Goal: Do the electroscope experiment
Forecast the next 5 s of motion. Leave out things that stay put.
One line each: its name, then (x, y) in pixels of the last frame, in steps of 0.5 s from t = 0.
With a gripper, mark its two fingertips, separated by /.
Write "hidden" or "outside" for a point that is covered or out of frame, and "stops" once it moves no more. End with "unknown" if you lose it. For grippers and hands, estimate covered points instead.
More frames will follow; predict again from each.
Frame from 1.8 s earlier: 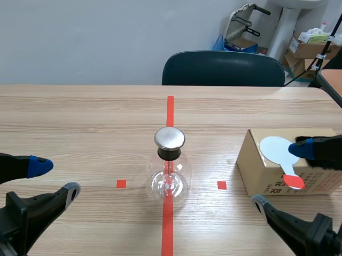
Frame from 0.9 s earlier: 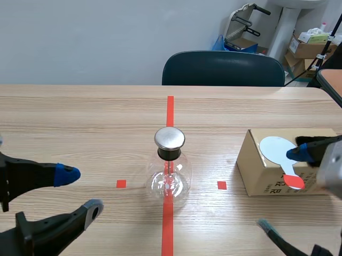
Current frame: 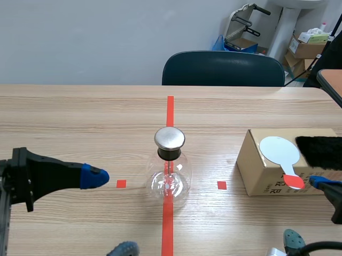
robot's left gripper: (110, 184)/(134, 243) (119, 198)/outside (119, 191)/outside stops
robot's right gripper: (287, 236)/(311, 187) (283, 216)/(307, 171) (277, 204)/(298, 162) (277, 200)/(297, 157) (279, 194)/(293, 165) (284, 189)/(292, 171) (288, 181)/(289, 180) stops

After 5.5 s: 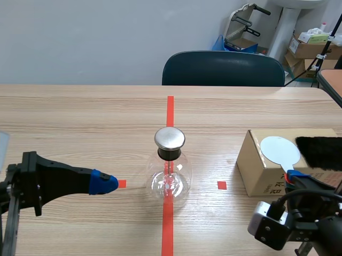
white round paddle with red-taped handle: (282, 157) (282, 157) (284, 154) (289, 145) (273, 114) (246, 110) (239, 118) (239, 127) (239, 131) stops
robot's left gripper: (119, 191)/outside (119, 191)/outside (119, 191)/outside (119, 190)/outside (110, 182)/(138, 238) (112, 183)/(134, 216) (142, 216)/(142, 216) (144, 201)/(144, 201) (141, 187)/(141, 187) (141, 191)/(141, 191) (139, 183)/(139, 183)
robot's right gripper: (288, 181)/(289, 180) (288, 181)/(289, 180) (288, 181)/(289, 180) (294, 169)/(294, 168) (283, 133)/(283, 132) (248, 131)/(248, 131) (240, 137)/(240, 137) (241, 148)/(241, 148) (242, 153)/(242, 152) stops

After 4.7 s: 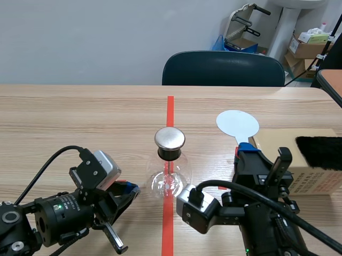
white round paddle with red-taped handle: (239, 131) (239, 131) (239, 131) (240, 131) (240, 131) (240, 131) (240, 131) (239, 130) (236, 129) (214, 131) (181, 137)
robot's left gripper: (139, 191)/(139, 191) (139, 183)/(139, 183) stops
robot's right gripper: (242, 153)/(242, 152) (242, 153)/(242, 152) (242, 153)/(242, 152) (242, 153)/(242, 152) (242, 153)/(242, 152) (242, 153)/(242, 152) (242, 153)/(242, 152) (242, 153)/(242, 152) (242, 151)/(242, 150) (221, 153)/(222, 152) (189, 160)/(189, 160)

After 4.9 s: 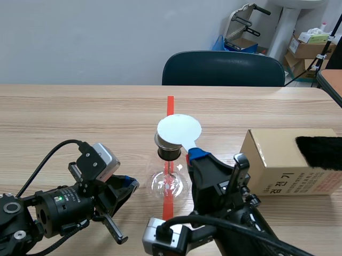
white round paddle with red-taped handle: (183, 136) (175, 139) (175, 139) (211, 133) (242, 129) (252, 130) (215, 131) (192, 134) (178, 138) (187, 135) (220, 132)
robot's right gripper: (193, 159)/(193, 158) (185, 162)/(185, 161) (186, 162)/(186, 161) (213, 154)/(213, 153) (247, 151)/(248, 150) (260, 152)/(260, 151) (225, 152)/(225, 151) (187, 161)/(187, 161) (185, 162)/(185, 161) (186, 162)/(186, 161) (228, 152)/(229, 151)

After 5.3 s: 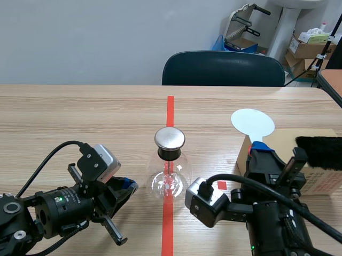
white round paddle with red-taped handle: (254, 130) (256, 130) (255, 130) (253, 130) (252, 130) (251, 130) (271, 121) (341, 105) (341, 134) (341, 151) (341, 156)
robot's left gripper: (137, 186)/(137, 186) (137, 186)/(137, 186) (137, 186)/(137, 186) (137, 186)/(137, 186) (137, 186)/(137, 186) (127, 181)/(127, 181) (121, 174)/(125, 181) (108, 182)/(118, 203) (106, 173)/(118, 205) (112, 181)/(125, 216) (113, 181)/(125, 216)
robot's right gripper: (254, 151)/(255, 151) (256, 152)/(257, 151) (256, 152)/(256, 151) (256, 152)/(256, 151) (253, 151)/(253, 151) (252, 151)/(252, 151) (281, 144)/(281, 144) outside outside outside (333, 190)/(334, 189)

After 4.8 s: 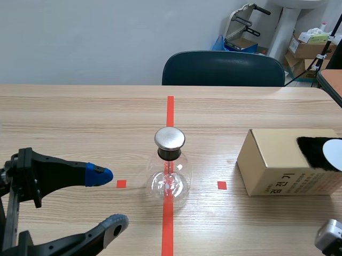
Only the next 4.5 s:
white round paddle with red-taped handle: (341, 156) (341, 156) (324, 164) (316, 165) (316, 165) (310, 167) (313, 165) (341, 157) (341, 155) hidden
robot's right gripper: outside outside (334, 191)/(334, 191) (330, 192)/(331, 191) outside outside outside outside outside outside

